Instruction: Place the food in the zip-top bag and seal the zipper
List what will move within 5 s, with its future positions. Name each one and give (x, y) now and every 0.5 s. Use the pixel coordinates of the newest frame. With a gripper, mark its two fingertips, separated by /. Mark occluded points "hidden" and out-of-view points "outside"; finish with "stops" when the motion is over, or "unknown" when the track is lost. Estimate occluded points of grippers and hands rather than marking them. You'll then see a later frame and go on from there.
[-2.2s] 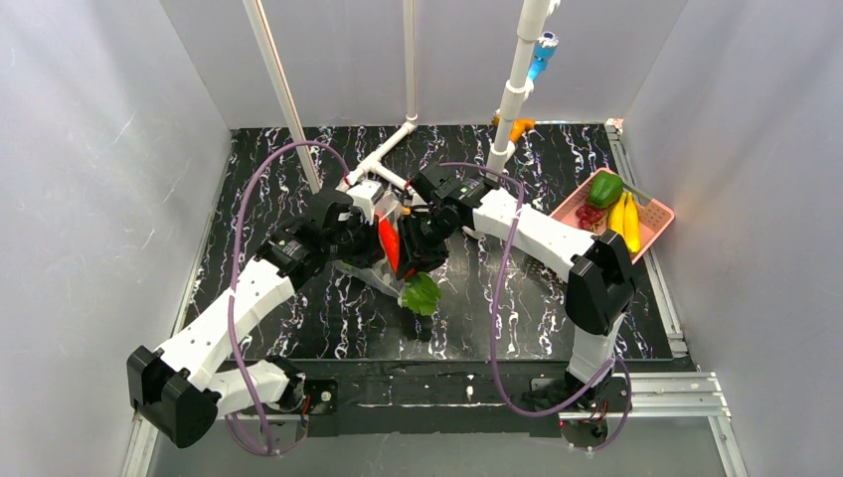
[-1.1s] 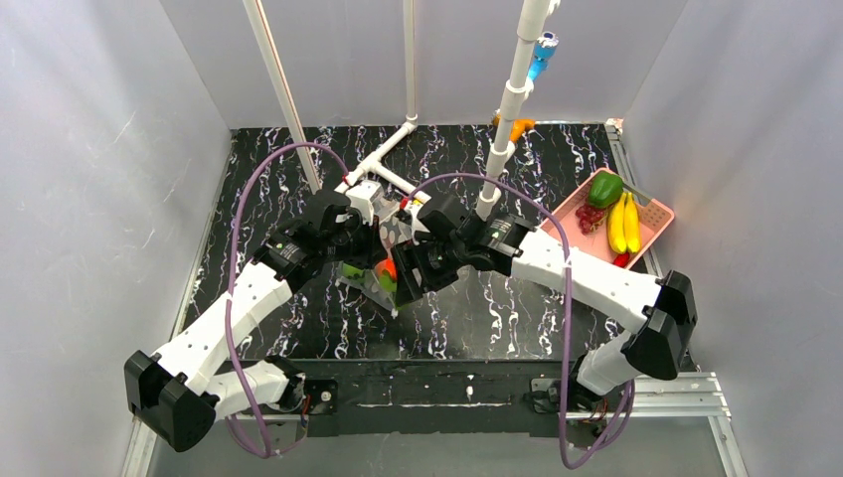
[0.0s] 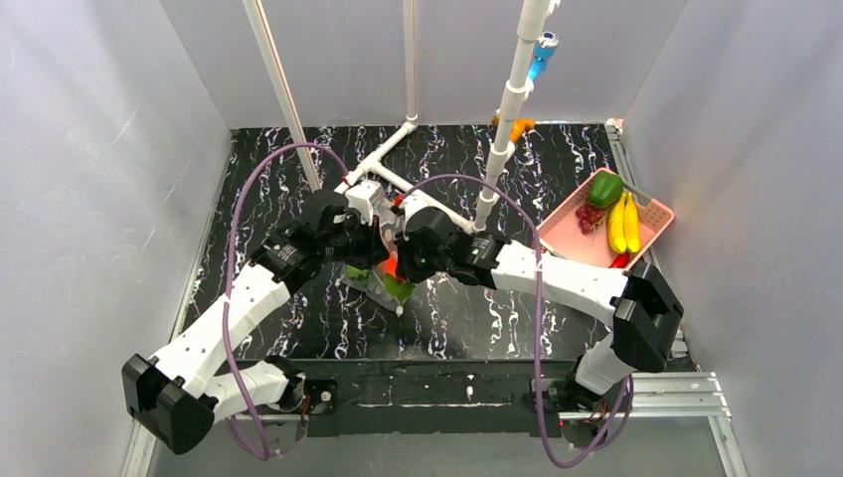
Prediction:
clear zip-top bag: (379, 260) (379, 259) (371, 265) (374, 262) (380, 260) (386, 260) (394, 260) (400, 265) (395, 286) (397, 292) (407, 284)
orange carrot with green leaves: (393, 274) (392, 274) (379, 275) (387, 267) (394, 254) (402, 255) (412, 262) (417, 272) (407, 287) (405, 287) (413, 268)
small green watermelon: (357, 269) (359, 274) (352, 284) (351, 280) (357, 276) (367, 280) (378, 285) (386, 292) (382, 307) (386, 312) (398, 307)
robot's left gripper: (388, 252)/(388, 252) (388, 251)/(388, 251) (387, 251)/(387, 251) (389, 253)/(389, 253) (392, 254)/(392, 254) (393, 254)/(393, 254) (396, 251)/(396, 251) (404, 257)/(404, 257) (405, 265)/(405, 265) (402, 274)/(402, 274) (405, 265)/(405, 265)
robot's right gripper: (397, 271)/(397, 271) (399, 284)/(412, 278) (392, 292)/(408, 283) (390, 271)/(390, 271) (397, 247)/(397, 247) (395, 241)/(396, 241) (392, 243)/(406, 243) (415, 275)/(432, 265) (427, 298)/(434, 291) (431, 284)/(431, 284) (427, 241)/(427, 241)

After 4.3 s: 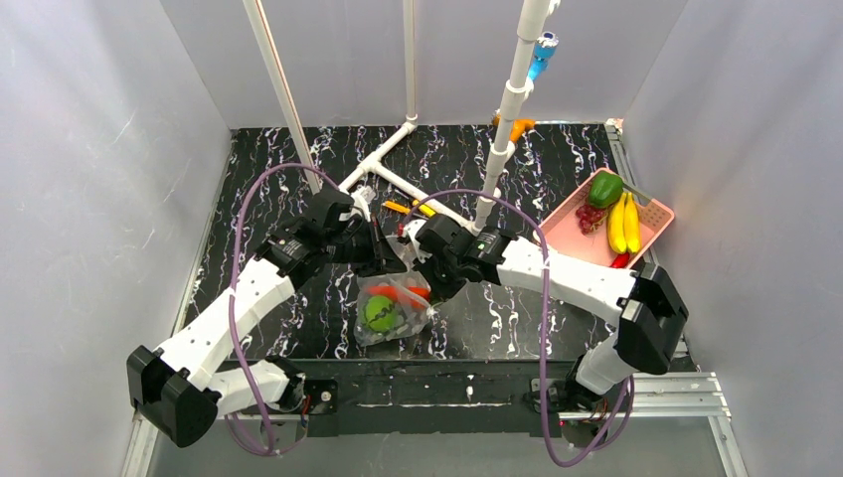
clear zip-top bag: (393, 295) (403, 287) (413, 278) (420, 270) (412, 270) (397, 281) (390, 287) (393, 275) (395, 242) stops
orange carrot with green leaves: (402, 294) (410, 276) (418, 258) (422, 241) (408, 248) (400, 271) (400, 281) (402, 277) (402, 249) (395, 243) (393, 242)
small green watermelon: (381, 314) (393, 309) (406, 305) (420, 295) (412, 294) (389, 297) (372, 302) (377, 296) (373, 256) stops
robot's left gripper: (405, 267)/(405, 267) (400, 274)/(400, 274) (411, 262)/(411, 262) (412, 257)/(412, 257) (395, 265)/(395, 265) (384, 267)/(384, 267) (385, 269)/(385, 269) (389, 251)/(389, 251) (387, 220)/(387, 220) (385, 221)/(385, 221) (374, 230)/(374, 230)
robot's right gripper: (435, 295)/(435, 294) (426, 258)/(426, 258) (420, 242)/(420, 242) (431, 230)/(431, 230) (412, 244)/(412, 244) (405, 274)/(406, 274) (390, 280)/(410, 267) (468, 242)/(503, 234) (555, 234)/(596, 247) (577, 217)/(610, 238) (584, 206)/(612, 225)

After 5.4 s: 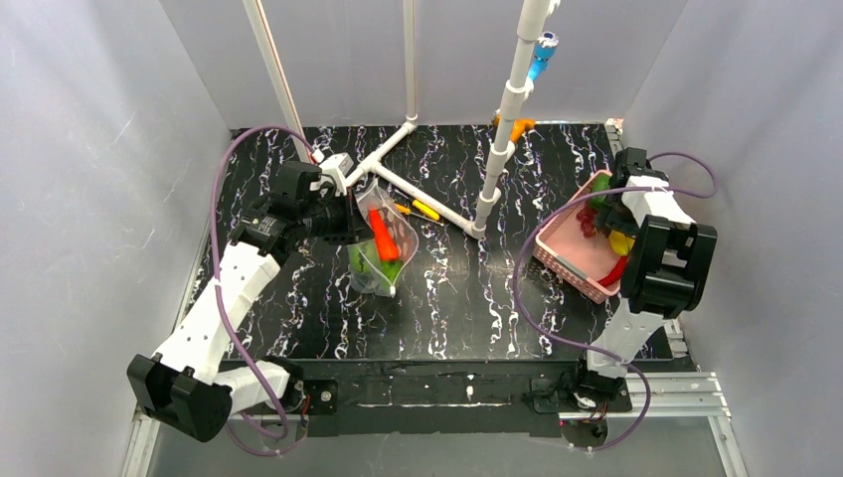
clear zip-top bag: (382, 242) (382, 245) (382, 245) (382, 247) (385, 249) (385, 249) (383, 250) (378, 250) (384, 257) (388, 262) (387, 262)
orange carrot with green leaves: (385, 244) (385, 246) (386, 246) (388, 249) (391, 253) (391, 253) (390, 254) (386, 258) (393, 265) (399, 270) (397, 271)
yellow banana bunch: (623, 227) (613, 225) (607, 220) (581, 230) (515, 250) (445, 270) (399, 262) (418, 245) (417, 246) stops
robot's left gripper: (372, 231)/(372, 231) (373, 231)/(373, 231) (375, 231)/(375, 231) (377, 233)/(377, 233) (382, 235)/(382, 235) (383, 237)/(383, 237) (384, 237)/(384, 237) (384, 236)/(384, 236) (386, 238)/(386, 238) (399, 248)/(399, 248) (399, 250)/(399, 250)
robot's right gripper: (611, 236)/(646, 249) (602, 241)/(629, 248) (591, 235)/(619, 245) (572, 244)/(599, 259) (500, 293)/(527, 295) (439, 307)/(463, 298) (410, 295)/(436, 287) (423, 275)/(451, 263) (429, 288)/(455, 270) (420, 275)/(448, 261) (403, 272)/(437, 263)

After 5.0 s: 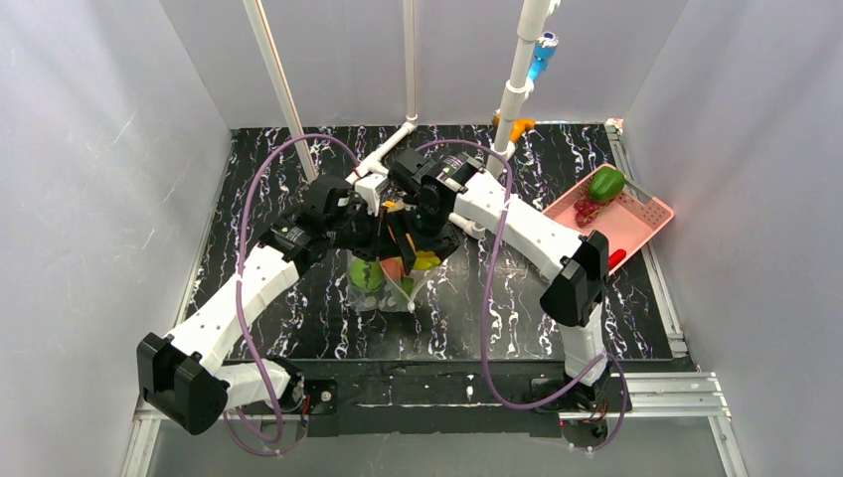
clear zip-top bag: (387, 262) (391, 269) (392, 269) (389, 269) (393, 270) (395, 264) (399, 260) (405, 258) (397, 247) (394, 245) (394, 253)
orange carrot with green leaves: (396, 271) (398, 275) (398, 275) (395, 275) (399, 277) (402, 274) (409, 273) (420, 271) (407, 260) (403, 260) (404, 268)
small green watermelon: (366, 274) (367, 274) (367, 274) (364, 272) (367, 276) (371, 281) (385, 288) (401, 290) (384, 274) (382, 269) (381, 277)
yellow banana bunch: (411, 244) (407, 270) (408, 270) (406, 270) (409, 270) (406, 266) (402, 256) (406, 253) (394, 240) (395, 235) (393, 244)
robot's left gripper: (400, 250)/(400, 250) (400, 251)/(400, 251) (400, 251)/(400, 251) (400, 250)/(400, 250) (399, 250)/(399, 250) (402, 240)/(402, 240) (398, 252)/(398, 252) (389, 244)/(389, 244) (385, 219)/(385, 219) (382, 228)/(382, 228) (387, 232)/(387, 232)
robot's right gripper: (406, 273)/(435, 265) (415, 279)/(452, 267) (438, 281)/(456, 281) (433, 275)/(445, 275) (442, 282)/(453, 282) (430, 251)/(430, 251) (430, 260)/(430, 260) (431, 255)/(435, 254) (483, 238)/(516, 238) (540, 225)/(570, 244) (576, 201)/(605, 221)

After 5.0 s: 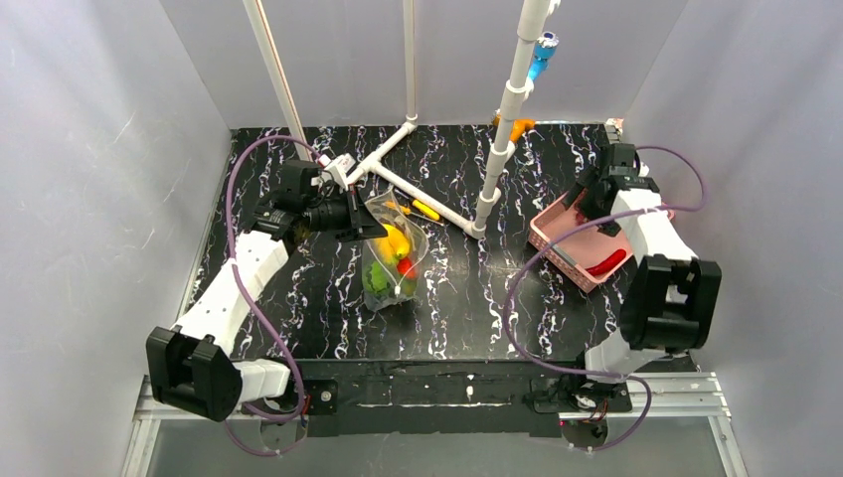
red grape bunch: (586, 212) (586, 213) (587, 214) (591, 215) (592, 218) (565, 227) (498, 243) (440, 237) (394, 230) stops
dark green avocado: hidden hidden hidden (603, 191) hidden hidden (628, 213) stops
robot's right gripper: (569, 207)/(599, 228) (579, 209)/(603, 224) (581, 217)/(595, 225) (586, 220)/(595, 226) (587, 232)/(595, 238) (553, 244)/(561, 248) (477, 283)/(485, 282) (419, 255)/(426, 253) (393, 240)/(401, 238) (395, 226)/(404, 224) (406, 240)/(415, 235)

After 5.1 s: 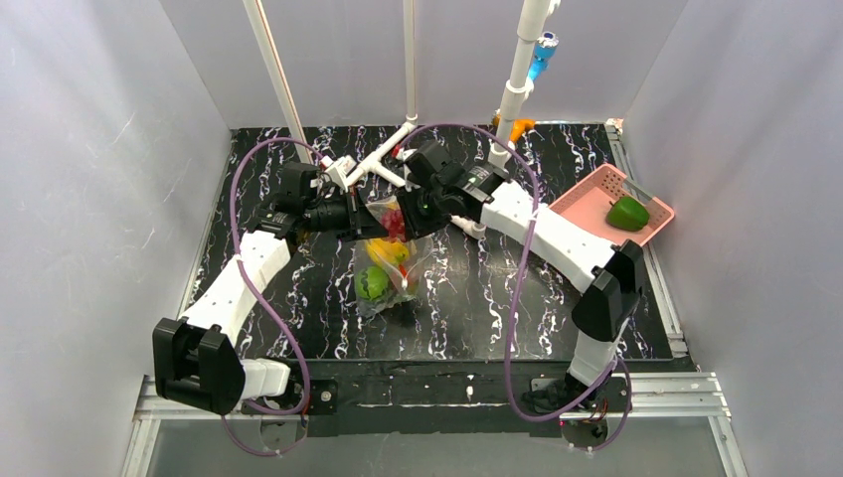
red grape bunch: (394, 224) (403, 232) (399, 238) (403, 240) (410, 249) stops
robot's right gripper: (406, 237)/(415, 233) (420, 239)/(429, 234) (405, 248)/(413, 242) (408, 233)/(416, 227) (407, 238)/(431, 223) (425, 248)/(451, 233) (505, 226)/(539, 226) (564, 219)/(595, 242) (597, 199)/(624, 227) (609, 195)/(637, 220) (613, 194)/(641, 215)

